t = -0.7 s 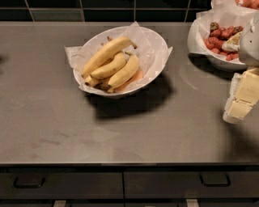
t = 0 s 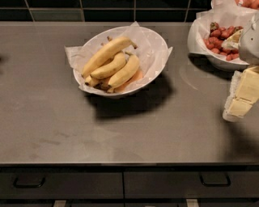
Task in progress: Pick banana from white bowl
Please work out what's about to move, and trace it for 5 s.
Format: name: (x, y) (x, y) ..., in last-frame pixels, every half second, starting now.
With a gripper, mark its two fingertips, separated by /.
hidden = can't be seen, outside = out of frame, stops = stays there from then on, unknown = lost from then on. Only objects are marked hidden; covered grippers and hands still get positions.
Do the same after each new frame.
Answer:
robot gripper: (229, 118)/(223, 46) (210, 94)/(201, 32) (192, 70)/(179, 19) (169, 55)/(156, 7) (156, 49)/(145, 2) (146, 47)/(138, 3) (132, 45)/(125, 13) (122, 44)/(117, 18) (121, 49)/(116, 18) (120, 54)/(115, 24) (118, 56)/(116, 33)

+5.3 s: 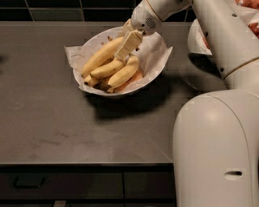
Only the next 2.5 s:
long yellow banana: (106, 54) (107, 54) (108, 54) (113, 47) (119, 37) (123, 32)
robot gripper: (118, 57)/(117, 39) (118, 55)/(117, 41) (119, 53)/(118, 41) (121, 47)/(122, 33) (129, 38)/(129, 22) (134, 32)/(134, 15)

